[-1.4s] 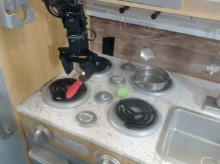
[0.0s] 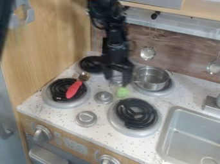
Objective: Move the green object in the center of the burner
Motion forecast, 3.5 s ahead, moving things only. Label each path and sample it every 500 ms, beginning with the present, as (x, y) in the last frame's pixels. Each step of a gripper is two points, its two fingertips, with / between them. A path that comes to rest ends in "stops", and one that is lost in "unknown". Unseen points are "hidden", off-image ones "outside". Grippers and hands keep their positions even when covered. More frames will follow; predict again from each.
small green ball: (122, 92) (122, 92) (122, 92) (122, 92) (117, 88) (103, 81) (98, 84) (99, 86)
black robot gripper: (108, 80)/(125, 86) (111, 86)/(128, 93) (113, 92)/(128, 99) (115, 93)/(127, 98) (110, 89)/(121, 94) (96, 83)/(108, 87) (91, 85)/(102, 88) (90, 86)/(106, 90)

